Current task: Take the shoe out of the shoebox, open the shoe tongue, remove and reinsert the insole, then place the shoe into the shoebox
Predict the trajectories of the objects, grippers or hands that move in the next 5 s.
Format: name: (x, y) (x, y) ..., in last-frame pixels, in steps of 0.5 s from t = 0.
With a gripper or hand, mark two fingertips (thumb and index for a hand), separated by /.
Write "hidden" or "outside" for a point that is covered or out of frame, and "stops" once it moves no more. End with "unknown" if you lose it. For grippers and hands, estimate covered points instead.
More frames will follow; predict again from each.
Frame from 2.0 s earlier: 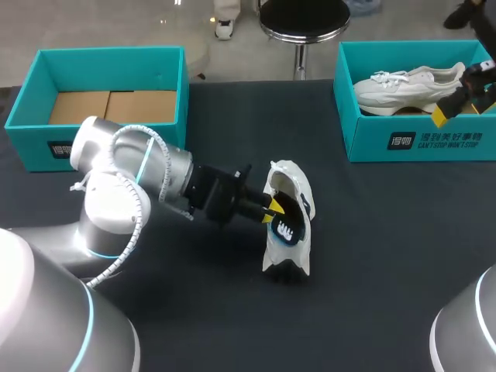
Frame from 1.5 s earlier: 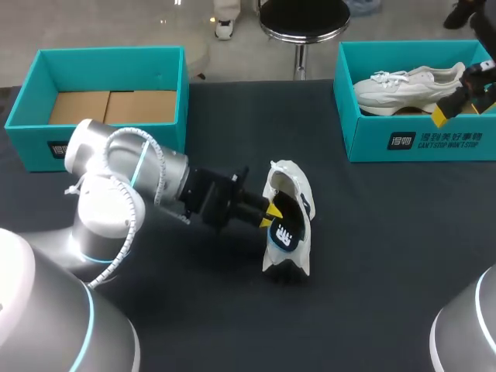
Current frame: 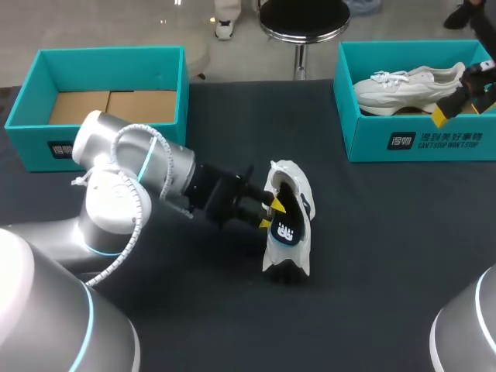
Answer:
left gripper: (286, 212)/(277, 226) (284, 220)/(277, 226) (285, 217)/(279, 222) (289, 212)/(278, 226) (287, 221)/(279, 230) (286, 220)/(280, 226) (288, 218)/(281, 225) (287, 225)/(280, 231) (288, 227)/(280, 234) (293, 224)/(280, 235) (296, 218)/(278, 234)

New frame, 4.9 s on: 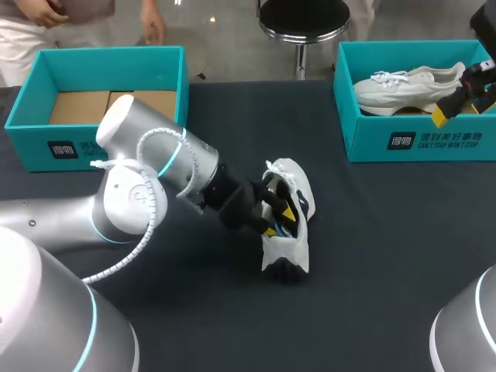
left gripper: (296, 221)/(280, 235) (297, 208)/(271, 231) (298, 195)/(262, 226) (297, 200)/(256, 227) (287, 211)/(266, 220) (281, 223)/(275, 225) (284, 228)/(280, 229) (289, 232)/(284, 232) (283, 238)/(278, 238) (291, 229)/(286, 229) (290, 221)/(285, 221)
hand on the left: (61, 8)/(68, 19) (71, 12)/(77, 24) (80, 16)/(87, 29) (75, 20)/(82, 33) (73, 30)/(69, 43) (85, 41)/(77, 48) (89, 42)/(80, 48) (90, 41)/(81, 48) (88, 40)/(81, 47) (62, 35)/(56, 44) (48, 26)/(44, 35)
hand on the right: (148, 42)/(160, 45) (144, 38)/(155, 43) (139, 34)/(150, 41) (135, 27)/(145, 33) (140, 39)/(150, 43) (155, 38)/(163, 43) (156, 36)/(163, 41) (153, 35)/(160, 40) (147, 32)/(155, 37) (131, 34)/(138, 39) outside

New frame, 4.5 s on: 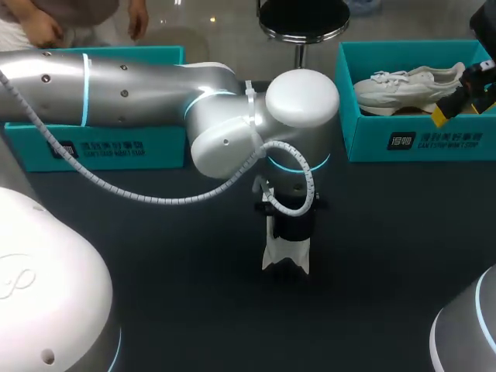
left gripper: (291, 229)/(286, 229) (290, 221)/(285, 221) (291, 215)/(283, 215) (305, 216)/(270, 217) (311, 216)/(266, 217) (315, 198)/(265, 200) (315, 148)/(265, 155) (281, 137)/(275, 138) (281, 173)/(276, 174) (282, 208)/(277, 209) (287, 207)/(281, 208)
hand on the left: (62, 35)/(56, 44) (48, 26)/(44, 35) (20, 9)/(17, 18) outside outside outside outside outside outside outside outside

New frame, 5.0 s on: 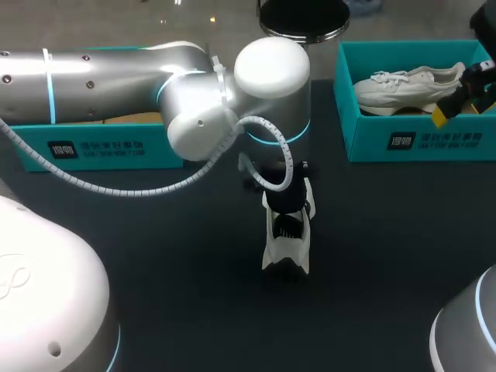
white sneaker with dark N logo: (288, 220) (288, 220) (288, 220) (288, 220) (288, 220) (288, 220) (288, 220) (288, 220) (288, 218) (285, 207) (283, 188)
left gripper: (287, 207)/(281, 208) (280, 205)/(270, 208) (287, 196)/(256, 216) (293, 187)/(252, 227) (290, 199)/(257, 243) (290, 216)/(266, 258) (292, 225)/(279, 258) (291, 236)/(285, 253) (290, 244)/(288, 251) (289, 240)/(286, 245) (282, 223)/(279, 229)

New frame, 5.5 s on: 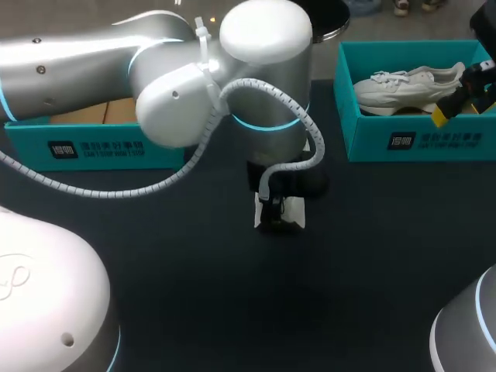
white sneaker with dark N logo: (282, 168) (281, 163) (281, 158) (242, 130) (196, 103) (139, 84) (92, 76) (78, 74) (77, 74) (78, 72) (81, 68)
left gripper: (275, 206)/(273, 212) (274, 202)/(271, 208) (272, 198)/(270, 205) (237, 168)/(235, 175) (189, 137)/(188, 144) (130, 111)/(128, 117) (82, 98)/(80, 105) (66, 96)/(64, 103) (66, 95)/(64, 102) (62, 94)/(59, 101) (54, 93)/(51, 99)

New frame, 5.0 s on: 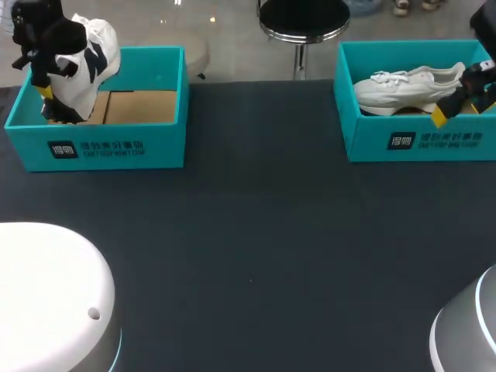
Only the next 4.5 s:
white sneaker with dark N logo: (81, 68) (88, 70) (86, 79) (83, 80) (83, 82) (85, 85) (87, 86) (90, 88) (94, 91) (102, 102)
black insole with blue edge: hidden (88, 77) (83, 86) (80, 86) (81, 88) (82, 90) (85, 91) (88, 92) (91, 95) (100, 107)
left gripper: (54, 93)/(51, 99) (36, 88)/(31, 94) (16, 89)/(10, 93) (10, 90)/(4, 93) (9, 87)/(3, 90) (10, 83)/(4, 86) (15, 80)/(9, 82) (20, 77)/(15, 79) (26, 77)/(21, 79) (37, 90)/(32, 91)

